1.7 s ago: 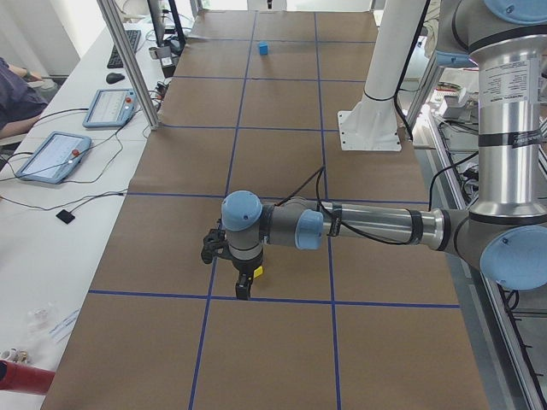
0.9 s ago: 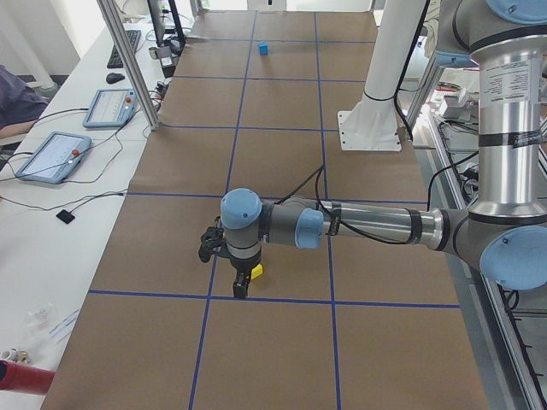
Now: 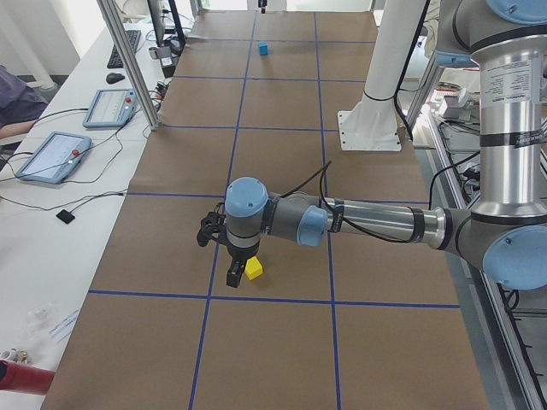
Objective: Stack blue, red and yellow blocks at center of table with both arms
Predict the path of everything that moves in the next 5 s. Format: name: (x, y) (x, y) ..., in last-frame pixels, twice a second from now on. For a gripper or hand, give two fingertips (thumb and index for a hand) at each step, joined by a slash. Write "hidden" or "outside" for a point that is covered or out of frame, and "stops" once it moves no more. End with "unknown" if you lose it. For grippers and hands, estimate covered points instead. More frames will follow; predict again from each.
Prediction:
blue block: (263, 49) (263, 49) (263, 49) (263, 49) (263, 49) (263, 49) (258, 49) (251, 49) (252, 70) (256, 98) (259, 118)
person's hand: outside outside outside outside (26, 51)/(31, 52) (15, 36)/(20, 40) outside outside outside outside (5, 26)/(9, 31)
robot's left gripper: (236, 282)/(247, 255) (235, 281)/(246, 253) (235, 280)/(246, 253) (234, 278)/(246, 251) (234, 278)/(246, 251) (234, 278)/(246, 251) (233, 277)/(245, 250) (228, 268)/(242, 241) stops
robot's right gripper: (264, 16)/(261, 11) (264, 37)/(260, 31) (264, 43)/(260, 37) (263, 47)/(259, 41) (265, 51)/(260, 44) (266, 52)/(262, 46) (262, 49)/(259, 45) (251, 46)/(249, 43) (251, 82)/(251, 77) (254, 112)/(255, 106) (260, 123)/(260, 116)

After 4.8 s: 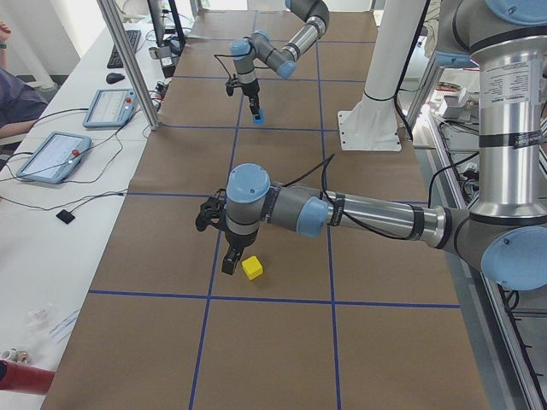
blue block: (258, 116) (259, 120) (261, 124) stops
red block: hidden hidden hidden hidden hidden (276, 214) (276, 214) (276, 214) (276, 214) (276, 214) (274, 201)
person's hand: (5, 26)/(10, 31) (4, 26)/(8, 30) (2, 27)/(5, 30) (3, 27)/(6, 29) (11, 25)/(15, 28) (18, 24)/(24, 27) (29, 37)/(35, 39) (41, 51)/(46, 52) (31, 45)/(36, 46) (21, 38)/(26, 39) (17, 35)/(22, 36)
robot's left gripper: (231, 270)/(244, 243) (231, 271)/(244, 244) (232, 272)/(244, 245) (232, 267)/(243, 240) (244, 224)/(248, 200) (266, 205)/(265, 185) (269, 210)/(269, 192) (268, 218)/(268, 200) (270, 221)/(271, 202) (273, 221)/(274, 204) (277, 214)/(278, 203)
robot's right gripper: (259, 120)/(259, 114) (262, 126)/(262, 119) (262, 129)/(262, 121) (255, 118)/(256, 108) (252, 87)/(252, 78) (254, 59)/(251, 51) (254, 33)/(250, 25) (256, 23)/(253, 16) (257, 20)/(255, 13) (257, 18)/(255, 11) (258, 15)/(256, 9)

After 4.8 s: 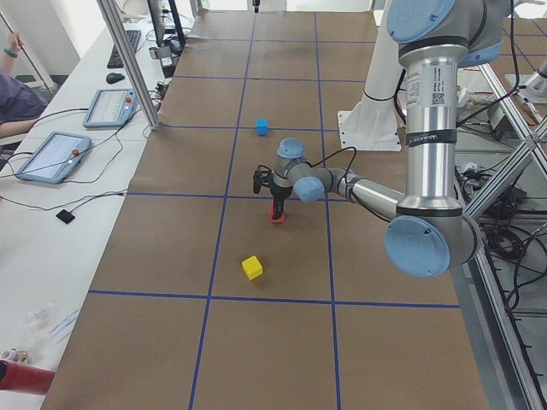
red block: (276, 214) (269, 177) (263, 140) (256, 113) (255, 111) (258, 114) (260, 115) stops
person's hand: (15, 34)/(20, 35) (22, 36)/(28, 37) (30, 38)/(36, 39) (34, 39)/(39, 39) outside outside (46, 39)/(51, 42) (36, 40)/(42, 41) (19, 33)/(26, 36) (16, 30)/(23, 33) (18, 28)/(26, 31)
robot's left gripper: (275, 219)/(275, 207) (279, 192)/(279, 182) (267, 144)/(267, 136) (253, 116)/(254, 109) (254, 117)/(254, 110) (258, 119)/(259, 112) (259, 121)/(259, 114) (259, 122)/(259, 115) (259, 123)/(259, 115) (260, 122)/(259, 111) (259, 113)/(259, 100)
robot's right gripper: (257, 16)/(255, 9) (261, 13)/(260, 7) (264, 8)/(264, 2) (269, 6)/(268, 1) stops

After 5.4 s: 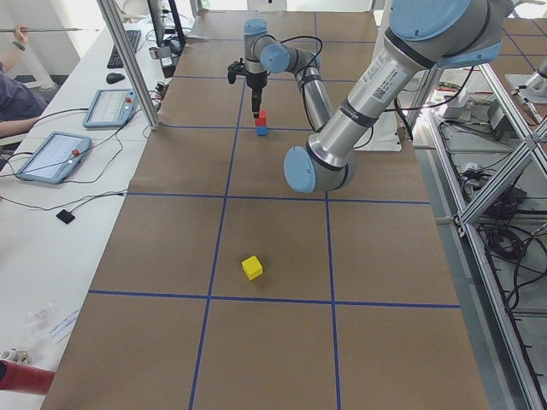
person's hand: (21, 27)/(27, 29) (27, 32)/(33, 34) (25, 32)/(31, 34) (23, 32)/(28, 34) (21, 32)/(26, 33) outside outside outside (37, 39)/(43, 41) (40, 35)/(47, 37) (44, 32)/(50, 33)
robot's left gripper: (256, 121)/(259, 107) (238, 180)/(245, 164) (233, 221)/(240, 202) (238, 258)/(239, 236) (239, 274)/(232, 251) (238, 277)/(229, 254) (244, 276)/(235, 253) (249, 278)/(241, 256) (255, 280)/(247, 259) (260, 280)/(254, 262) (261, 271)/(257, 258)

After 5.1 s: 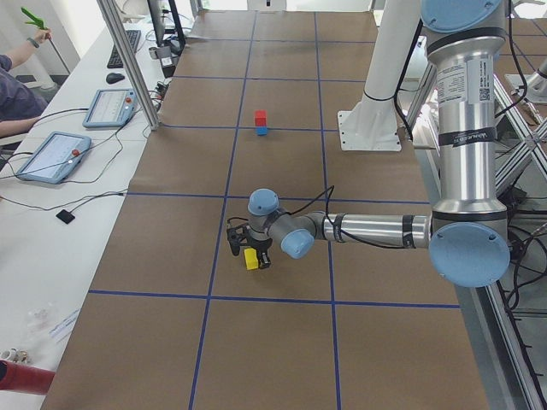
yellow block: (253, 258) (258, 200) (263, 141) (263, 111) (261, 103) (259, 104) stops
person's hand: (44, 31)/(50, 32) outside outside outside outside outside outside (30, 48)/(36, 50) outside outside outside
robot's left gripper: (261, 267)/(257, 254) (256, 222)/(255, 209) (264, 148)/(265, 139) (273, 113)/(274, 106) (267, 111)/(266, 104) (266, 112)/(265, 105) stops

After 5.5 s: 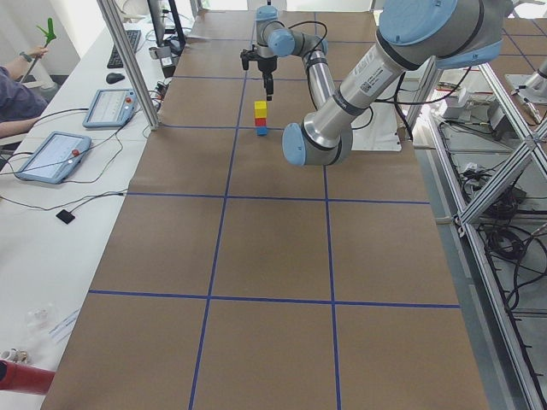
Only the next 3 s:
person's hand: (41, 48)/(47, 50) (38, 60)/(45, 61) (35, 72)/(42, 73) (32, 84)/(40, 84) (25, 85)/(32, 86) (17, 57)/(23, 60) (10, 31)/(15, 36)
robot's left gripper: (269, 102)/(267, 90) (249, 116)/(253, 103) (220, 201)/(229, 183) (208, 281)/(219, 254) (217, 307)/(227, 277) (223, 305)/(233, 274) (223, 305)/(233, 274)

